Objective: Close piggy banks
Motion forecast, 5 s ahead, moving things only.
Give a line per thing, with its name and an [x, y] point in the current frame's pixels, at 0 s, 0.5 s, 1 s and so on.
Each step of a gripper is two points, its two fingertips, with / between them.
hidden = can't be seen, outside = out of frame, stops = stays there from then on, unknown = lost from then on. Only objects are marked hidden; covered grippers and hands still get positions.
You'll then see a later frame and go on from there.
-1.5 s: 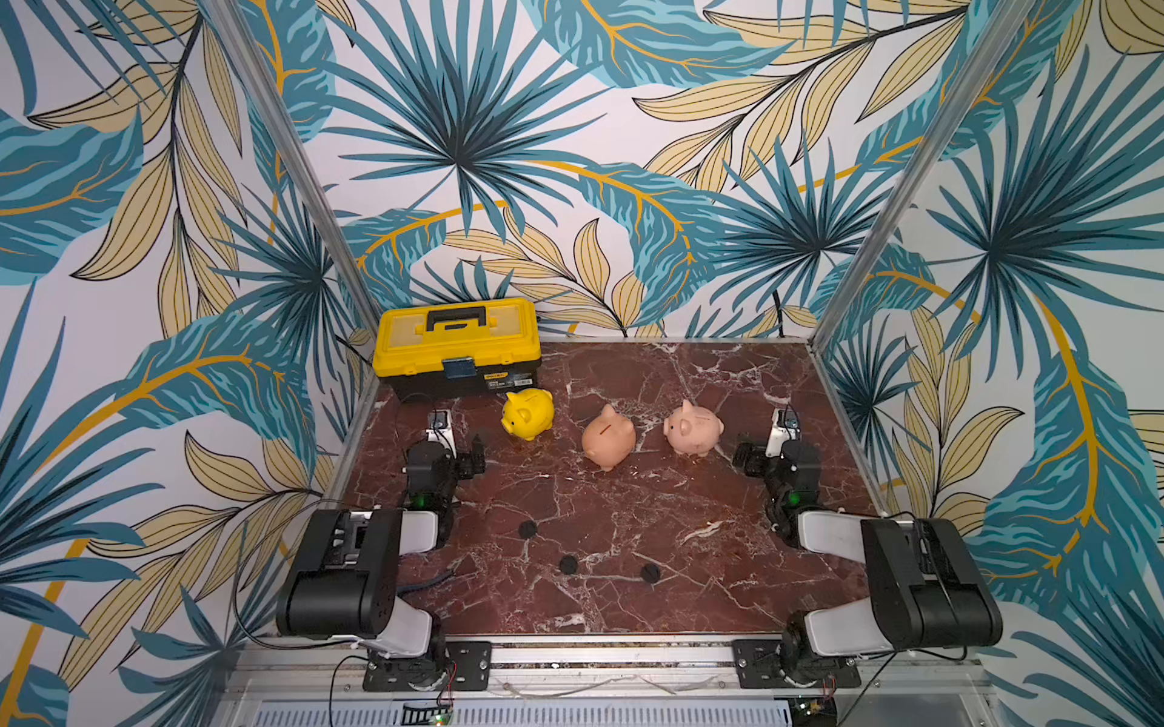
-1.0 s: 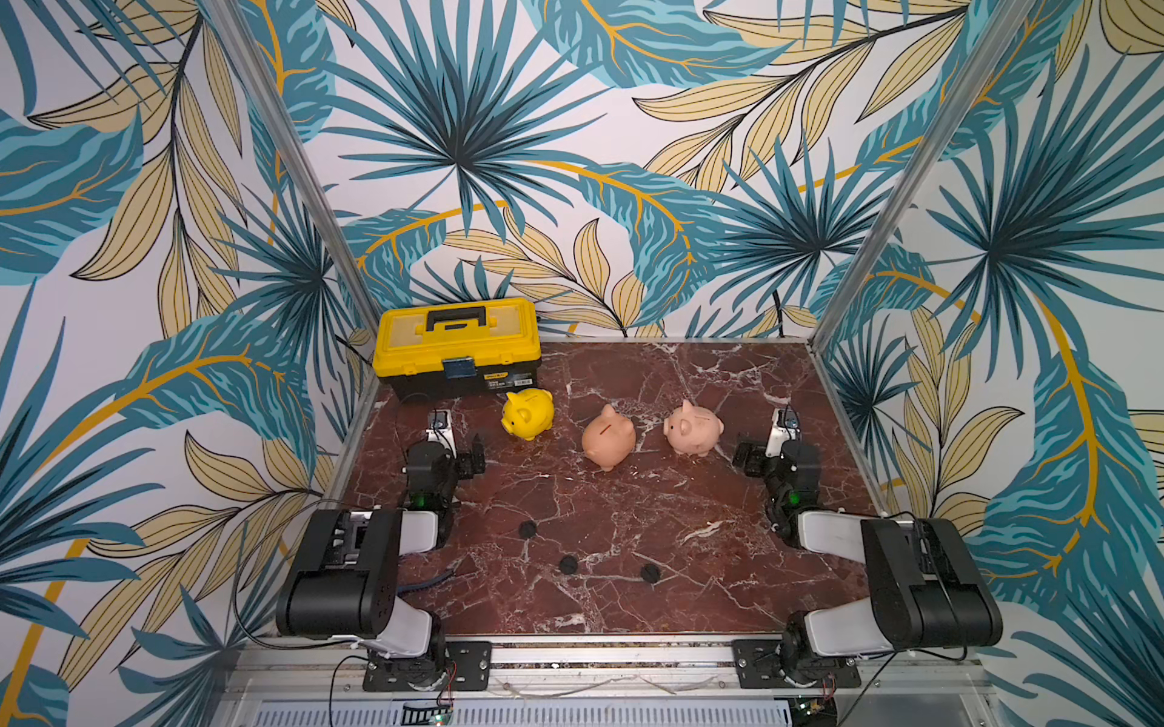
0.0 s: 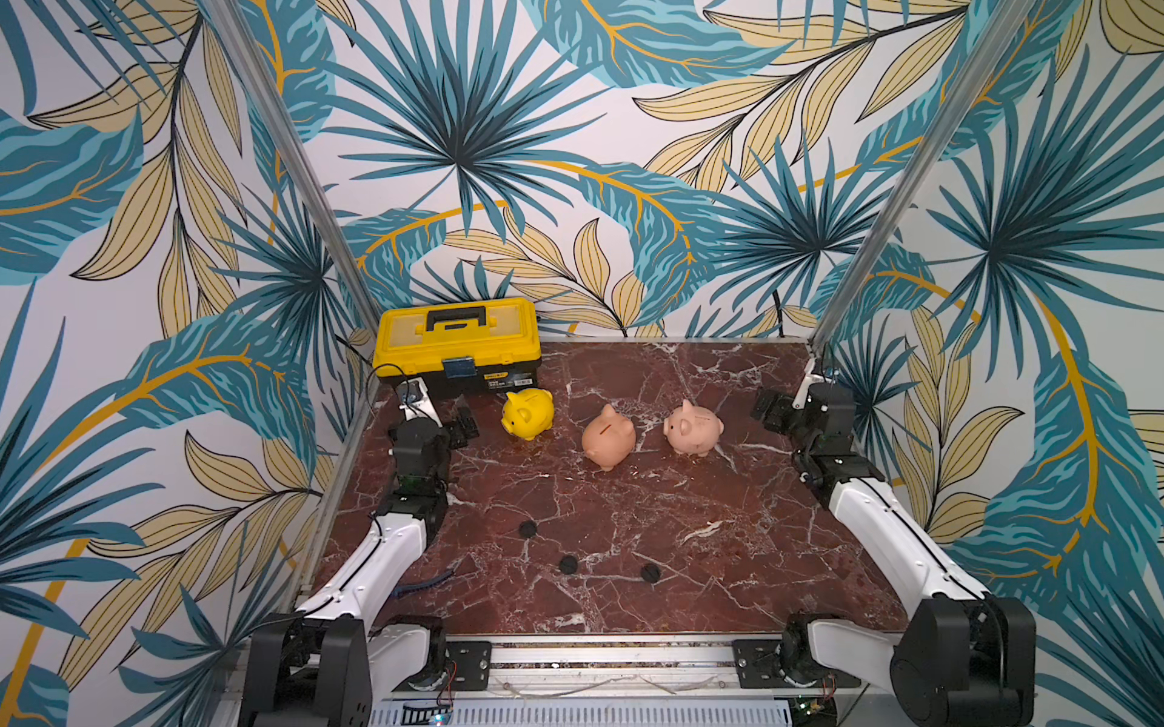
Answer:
yellow piggy bank: [527, 414] [527, 414] [527, 414] [529, 414] [542, 414] [553, 418] [553, 418] [553, 418] [561, 426] stops
robot's left gripper: [417, 412]/[464, 399] [479, 403]/[521, 399] [499, 395]/[536, 397] [510, 392]/[544, 396] [527, 402]/[560, 408] [552, 412]/[586, 420] [521, 390]/[555, 400] [539, 398]/[567, 409] [553, 411]/[583, 429] [550, 417]/[586, 431] [545, 426]/[583, 437]
robot's right gripper: [759, 388]/[804, 401] [714, 414]/[746, 427] [655, 464]/[686, 463] [641, 474]/[672, 469] stops

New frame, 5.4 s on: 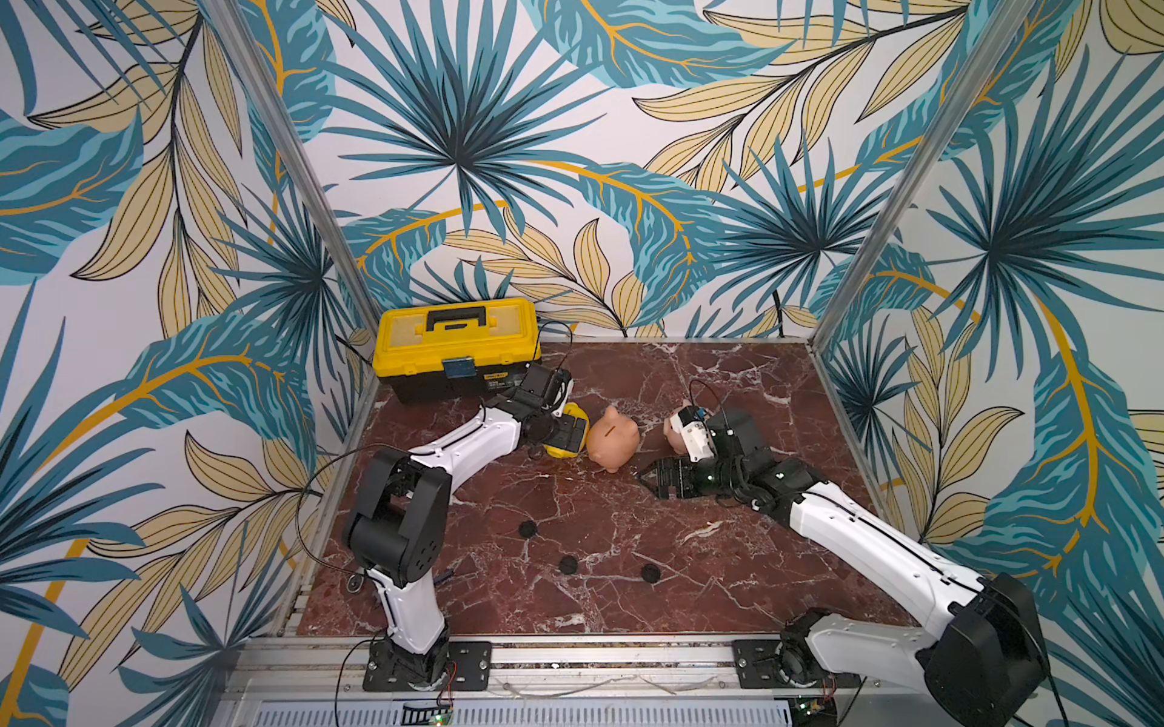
yellow piggy bank: [566, 431] [567, 429] [569, 452] [563, 467] [555, 471] [546, 472] [537, 474] [530, 475] stops
robot's left gripper: [546, 427]/[583, 436] [549, 424]/[581, 433] [550, 446]/[582, 449] [536, 474]/[564, 467] [528, 477]/[559, 466] [523, 475]/[555, 464] [513, 475]/[547, 463] [499, 482]/[536, 471] [495, 473]/[533, 460] [482, 470]/[522, 454] [482, 469]/[521, 455]
robot's right gripper: [639, 477]/[673, 472] [635, 476]/[668, 473] [626, 473]/[658, 470] [618, 474]/[650, 471] [615, 485]/[647, 481] [616, 492]/[650, 486] [602, 505]/[636, 495] [600, 506]/[635, 495] [575, 531]/[608, 517] [555, 549]/[576, 537] [552, 556]/[568, 546]

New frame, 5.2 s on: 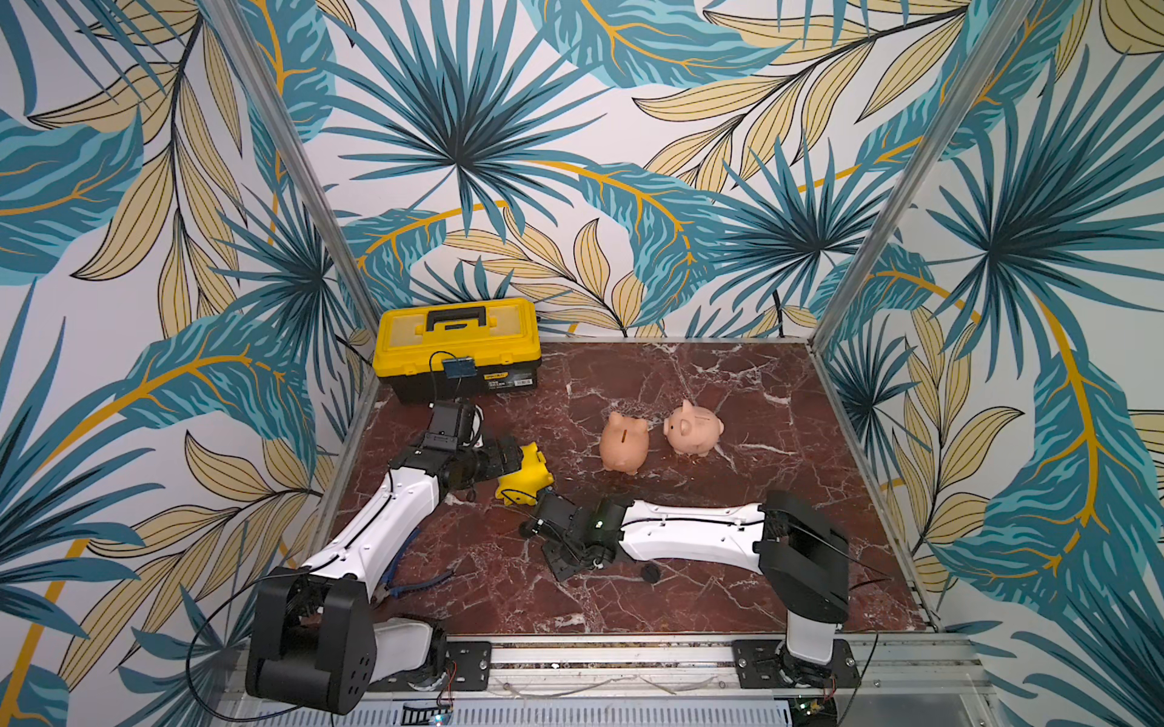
round black plug: [567, 565] [567, 565] [567, 565] [567, 565] [567, 565] [573, 543] [586, 506] [593, 492] stops
robot's left gripper: [482, 469]/[521, 455] [481, 469]/[521, 455] [481, 469]/[521, 455] [481, 469]/[521, 455] [482, 468]/[522, 455] [494, 475]/[534, 464] stops
robot's right gripper: [555, 561]/[567, 553] [562, 563]/[570, 557] [566, 566]/[574, 561] [570, 567]/[574, 564] [572, 565]/[572, 565] [572, 528]/[572, 528] [588, 503]/[588, 503] [593, 492]/[593, 492] stops

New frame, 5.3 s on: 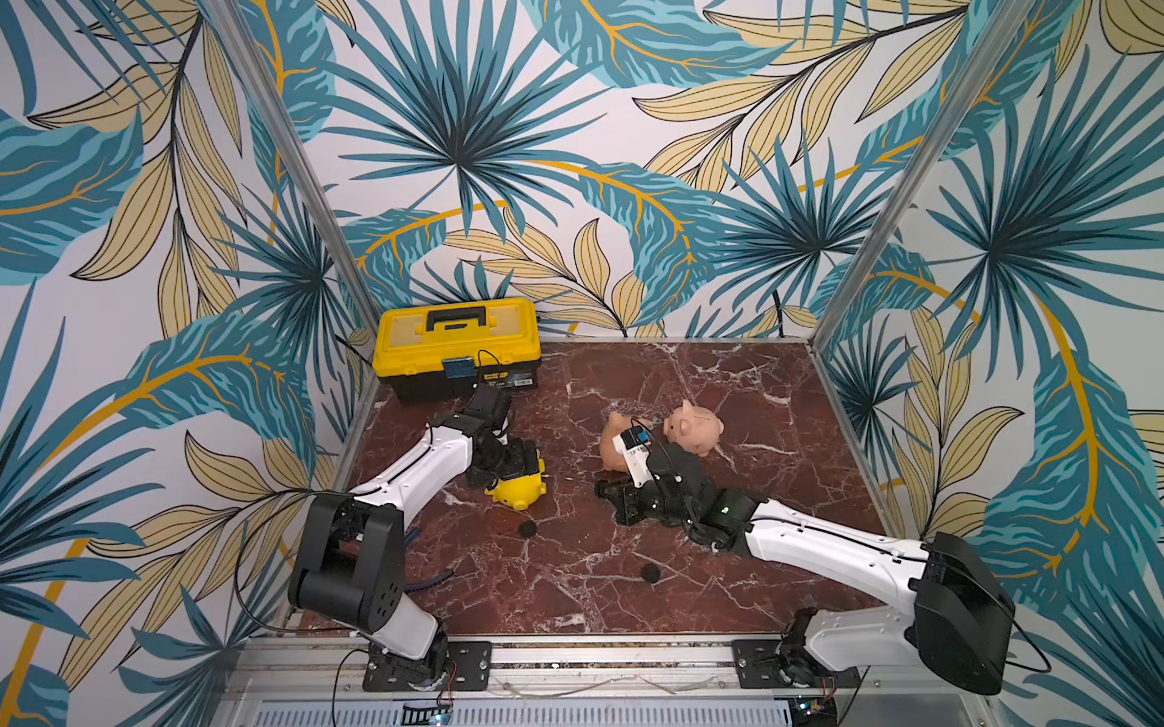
yellow piggy bank: [516, 480] [543, 480] [562, 482] stops
robot's left gripper: [498, 481]/[538, 469] [526, 477]/[561, 470] [543, 476]/[574, 472] stops

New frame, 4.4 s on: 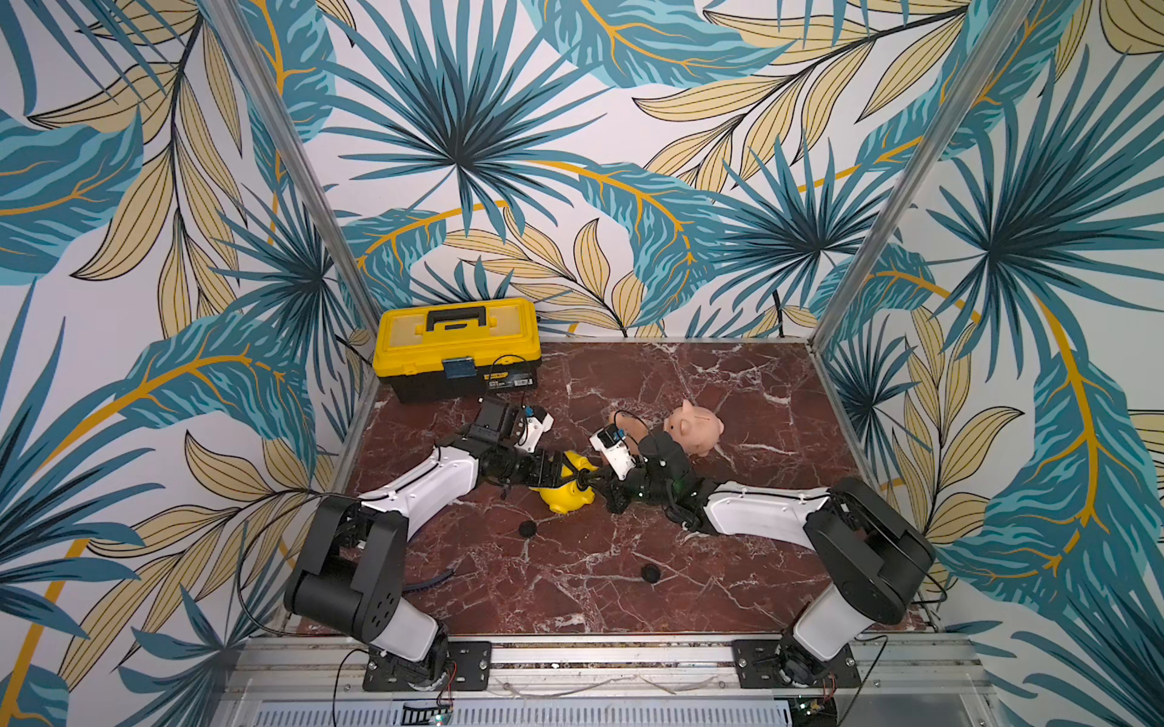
robot's right gripper: [585, 479]/[585, 479] [585, 482]/[585, 482] [585, 482]/[585, 482] [583, 480]/[583, 480] [582, 479]/[582, 479] [582, 477]/[583, 477] [583, 471]/[583, 471] [583, 468]/[583, 468] [583, 467]/[583, 467] [583, 464]/[590, 468] [591, 458]/[603, 461]

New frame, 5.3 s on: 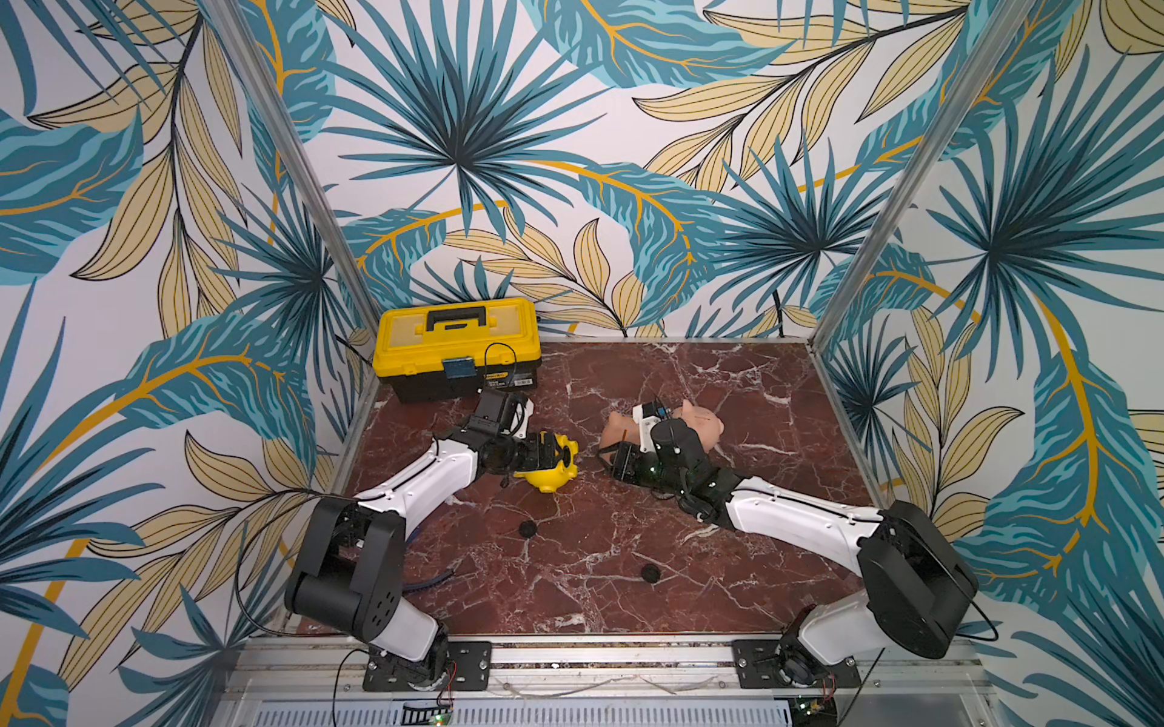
yellow piggy bank: [547, 462] [531, 443] stops
round black plug: [566, 456] [555, 434] hidden hidden hidden hidden hidden hidden hidden hidden hidden
robot's left gripper: [525, 460]/[560, 455] [510, 439]/[546, 430] [504, 429]/[542, 419] [496, 424]/[537, 414] [507, 401]/[555, 400] [548, 412]/[595, 415] [586, 430]/[628, 437] [605, 425]/[646, 433] [609, 418]/[649, 426] stops
robot's right gripper: [597, 454]/[610, 457] [605, 453]/[618, 456] [615, 457]/[628, 459] [624, 459]/[640, 461] [639, 458]/[676, 457] [681, 451]/[727, 454] [700, 463]/[747, 468] [706, 471]/[752, 473] [695, 469]/[739, 470] stops

